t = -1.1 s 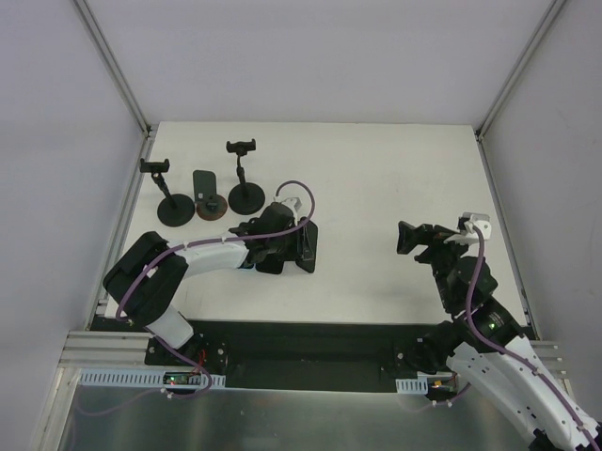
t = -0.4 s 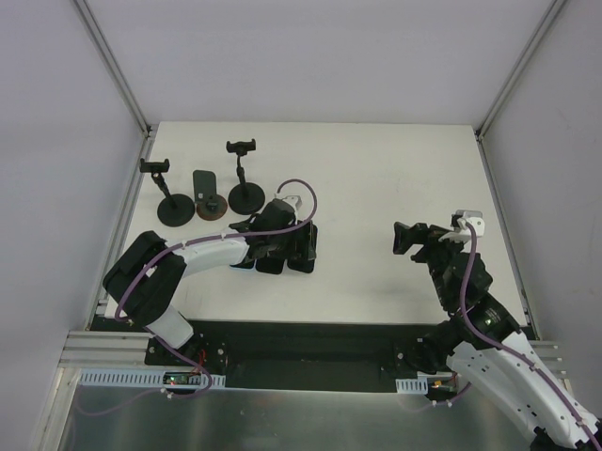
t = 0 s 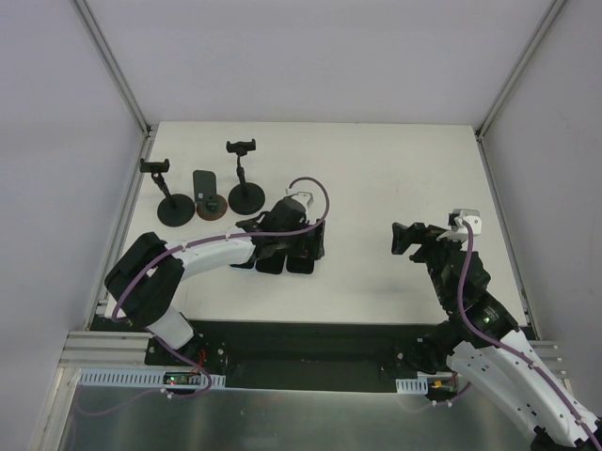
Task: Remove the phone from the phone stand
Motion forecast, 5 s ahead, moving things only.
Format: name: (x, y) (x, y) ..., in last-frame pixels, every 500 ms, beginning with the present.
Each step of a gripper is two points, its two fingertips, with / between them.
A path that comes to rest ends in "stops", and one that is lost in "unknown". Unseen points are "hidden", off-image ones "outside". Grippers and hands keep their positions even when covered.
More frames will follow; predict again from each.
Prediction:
robot's left gripper: (295, 246)/(323, 252) (311, 211)/(339, 222) (310, 216)/(330, 228) (312, 225)/(323, 235) (310, 230)/(320, 242) (304, 228)/(322, 251) (303, 237)/(319, 264) (295, 234)/(312, 261) (268, 200)/(298, 218) (157, 197)/(195, 188) (116, 232)/(156, 217)
robot's right gripper: (396, 223)/(429, 225) (396, 223)/(429, 225) (393, 224)/(427, 225) (391, 225)/(425, 225) (389, 225)/(422, 226) (390, 225)/(423, 226) (389, 225)/(423, 226) (389, 225)/(423, 226) (403, 220)/(439, 221) (432, 218)/(472, 224) (446, 210)/(488, 218)

